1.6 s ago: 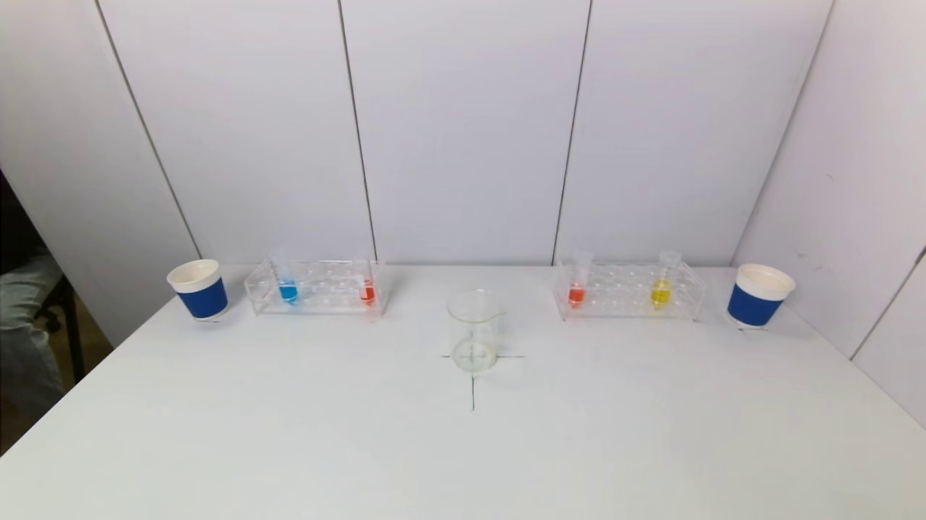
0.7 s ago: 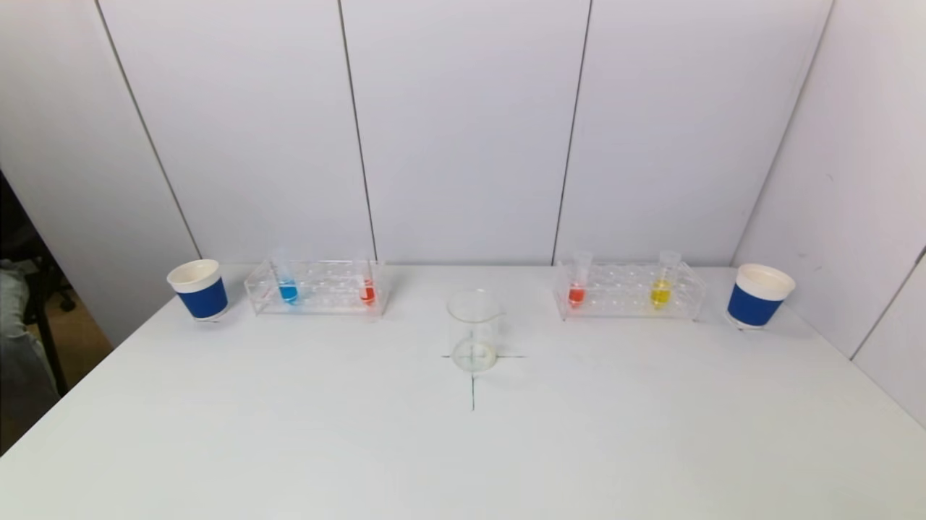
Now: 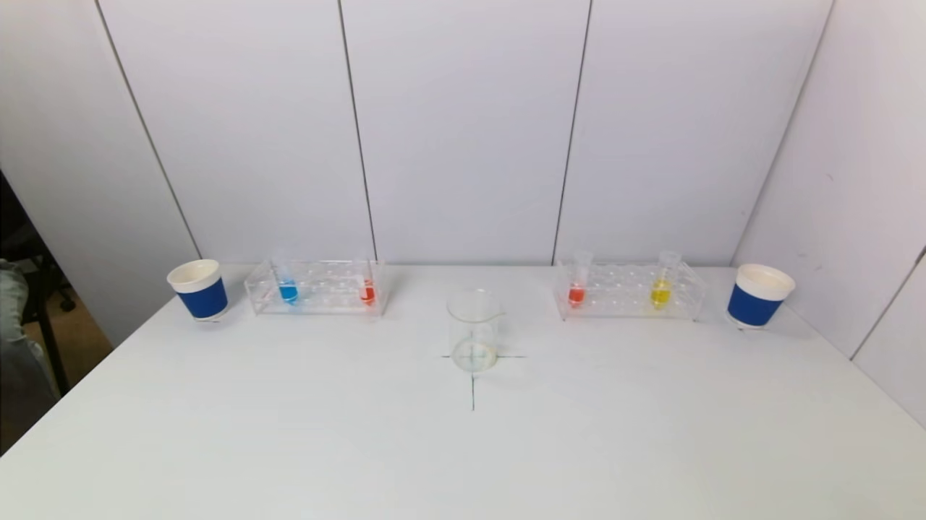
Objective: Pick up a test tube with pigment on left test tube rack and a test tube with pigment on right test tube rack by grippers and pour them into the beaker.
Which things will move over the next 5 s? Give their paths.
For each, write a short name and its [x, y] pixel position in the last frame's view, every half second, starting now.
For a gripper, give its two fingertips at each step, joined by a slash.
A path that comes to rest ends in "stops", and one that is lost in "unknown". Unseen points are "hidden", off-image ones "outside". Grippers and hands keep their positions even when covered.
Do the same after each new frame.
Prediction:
robot's right gripper: outside outside outside outside [858, 206]/outside [766, 216]/[853, 220] [706, 231]/[782, 236] [671, 251]/[740, 257] [660, 256]/[726, 262] [654, 257]/[717, 263] [654, 258]/[715, 265]

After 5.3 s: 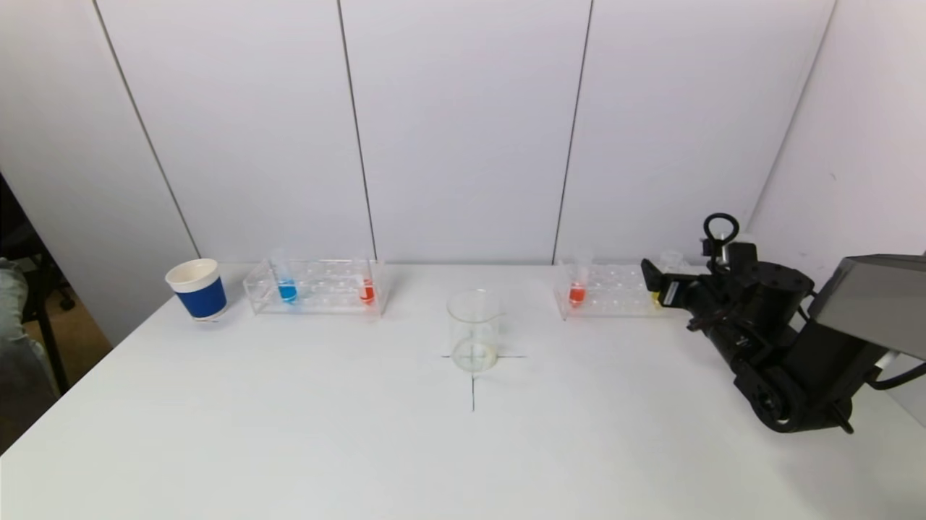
robot's right gripper: [654, 257]/[714, 264] [653, 255]/[713, 262] [650, 252]/[709, 258] [646, 253]/[705, 259] [644, 253]/[702, 259] [643, 254]/[700, 260] [643, 253]/[700, 259] [653, 254]/[690, 258] [665, 256]/[679, 257] stops

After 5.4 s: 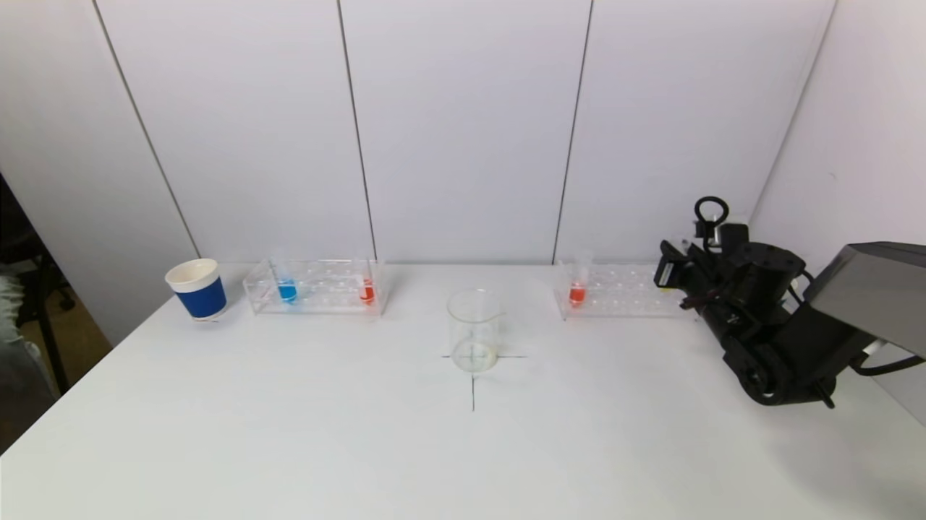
test tube with yellow pigment: [673, 266] [678, 249] [682, 223] [685, 177] [667, 139] [622, 144] [581, 157] [545, 172] [531, 192] [523, 210] [517, 218]
robot's right gripper: [674, 240]/[688, 241] [681, 223]/[696, 224] [684, 196]/[700, 197] [685, 142]/[702, 142] [663, 103]/[681, 102] [613, 108]/[630, 104] [555, 123]/[571, 116] [528, 148]/[542, 136] [513, 178]/[524, 163] [502, 203]/[510, 187] [494, 213]/[501, 197]

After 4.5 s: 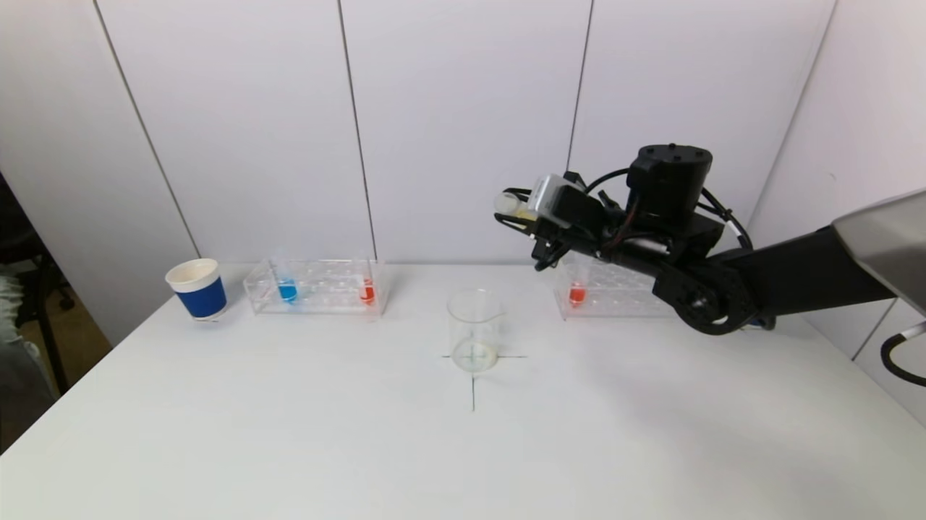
test tube with yellow pigment: [522, 211] [517, 219] [515, 231] [516, 245] [515, 251] [513, 255] [512, 257] stops
robot's right gripper: [502, 204]/[509, 188] [494, 213]/[501, 197] [490, 226]/[496, 209] [494, 241]/[499, 225] [494, 248]/[497, 232] [492, 257]/[495, 241] [491, 264]/[492, 249] [494, 266]/[494, 251] [488, 267]/[487, 252] stops

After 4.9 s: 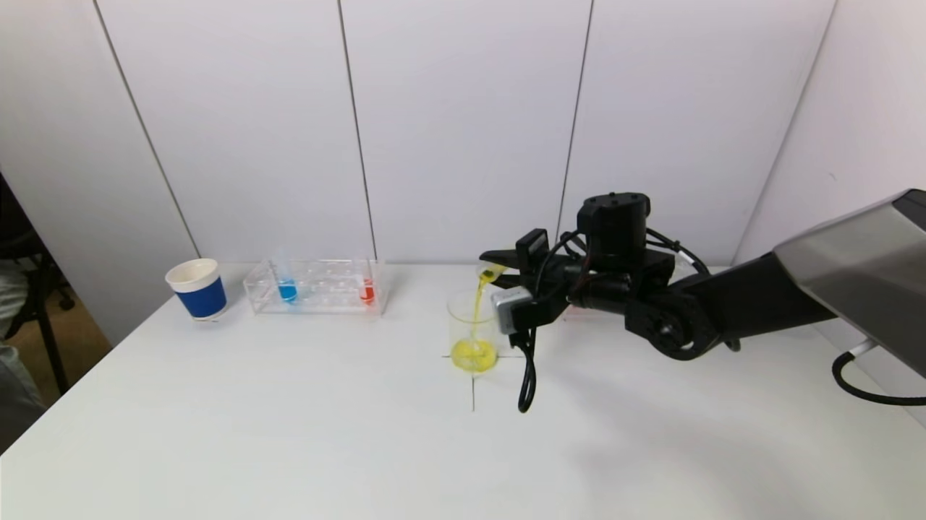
test tube with yellow pigment: [506, 261] [506, 260] [506, 259] [506, 259] [502, 259] [503, 246] [515, 212] [552, 170] [607, 165] [663, 162] [719, 159]
robot's right gripper: [488, 266]/[485, 252] [490, 265]/[487, 251] [491, 263]/[487, 249] [489, 262]/[483, 249] [485, 264]/[479, 251] [482, 245]/[480, 229] [491, 199]/[497, 182] [534, 145]/[548, 132] [587, 125]/[603, 117] [643, 118]/[660, 115] [717, 120]/[734, 119]

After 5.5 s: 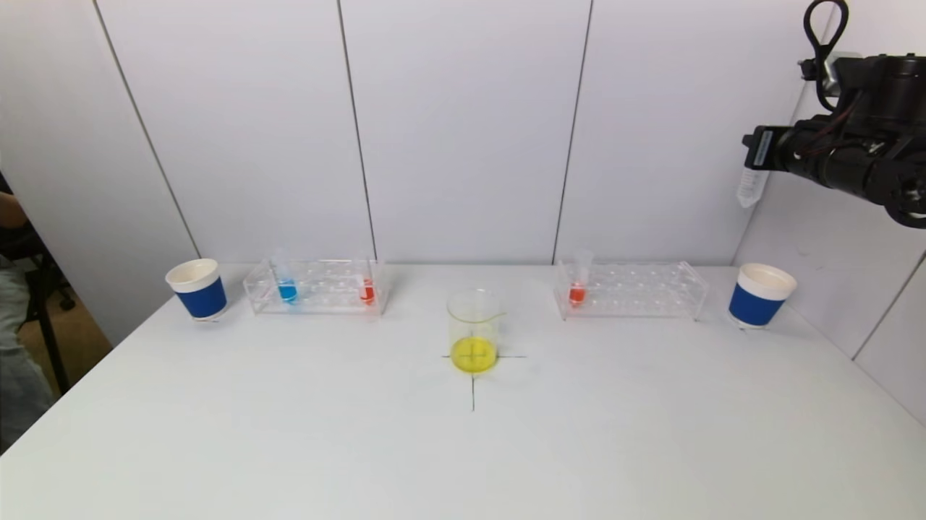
test tube with yellow pigment: [755, 169] [782, 185] [794, 207] [783, 229] [775, 247] [771, 261] [770, 273] [768, 277] [768, 279] [764, 289] [762, 292]
robot's right gripper: [756, 132]/[773, 133] [784, 151]/[801, 153] [793, 175]/[810, 177] [783, 197]/[800, 199] [773, 215]/[789, 217] [772, 229]/[788, 231] [771, 244]/[787, 246] [770, 246]/[786, 249] [770, 246]/[787, 249] [753, 244]/[805, 251] [753, 238]/[819, 248]

